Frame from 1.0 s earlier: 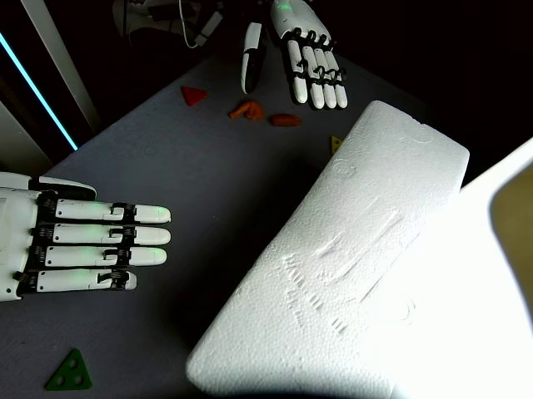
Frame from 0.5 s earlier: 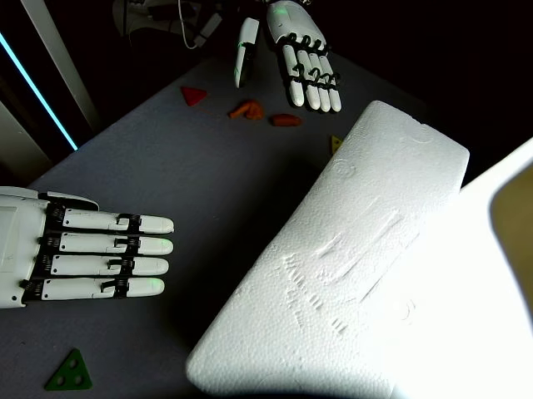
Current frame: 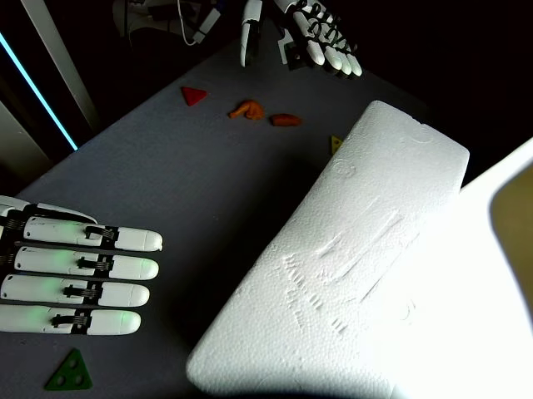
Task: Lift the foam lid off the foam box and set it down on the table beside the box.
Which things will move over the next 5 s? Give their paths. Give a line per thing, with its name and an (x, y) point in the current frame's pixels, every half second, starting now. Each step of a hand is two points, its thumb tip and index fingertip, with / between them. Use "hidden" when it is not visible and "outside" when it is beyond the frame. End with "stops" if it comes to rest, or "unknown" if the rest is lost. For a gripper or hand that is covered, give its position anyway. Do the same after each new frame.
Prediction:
white foam lid: (348, 256) (348, 256) (348, 256) (348, 256) (348, 256) (348, 256) (349, 256) (351, 257) (351, 252) (350, 238) (345, 223)
left robot hand: (97, 223)/(162, 242) (102, 238)/(154, 300) (136, 280)/(196, 367) (157, 320)/(210, 397) (171, 350)/(212, 397) (190, 348)/(228, 397) (204, 338)/(241, 397) (214, 332)/(248, 397) (215, 323)/(247, 397) (201, 306)/(237, 397) (182, 287)/(225, 394)
right robot hand: (244, 66)/(321, 64) (281, 67)/(376, 40) (310, 85)/(414, 67) (326, 104)/(431, 92) (335, 116)/(435, 107) (339, 124)/(436, 120) (341, 130)/(436, 128) (343, 133)/(436, 130) (345, 128)/(440, 122) (347, 111)/(450, 99) (344, 92)/(452, 76)

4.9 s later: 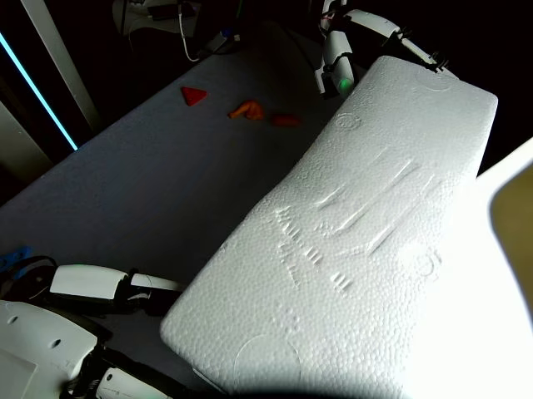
white foam lid: (350, 226) (325, 209) (297, 190) (266, 172) (240, 168) (217, 175) (202, 188) (193, 202) (211, 223) (218, 233) (218, 234)
left robot hand: (191, 293)/(229, 397) (150, 265)/(207, 372) (115, 240)/(183, 339) (92, 220)/(157, 303) (73, 208)/(134, 283) (60, 212)/(119, 283) (54, 224)/(112, 292) (55, 242)/(107, 311) (59, 245)/(109, 316) (56, 242)/(103, 321) (71, 222)/(125, 290)
right robot hand: (348, 96)/(457, 81) (329, 75)/(433, 55) (313, 55)/(413, 33) (299, 42)/(392, 24) (278, 43)/(364, 33) (259, 53)/(336, 55) (245, 65)/(314, 78) (236, 77)/(301, 100) (231, 83)/(299, 103) (235, 80)/(306, 102) (243, 78)/(318, 95)

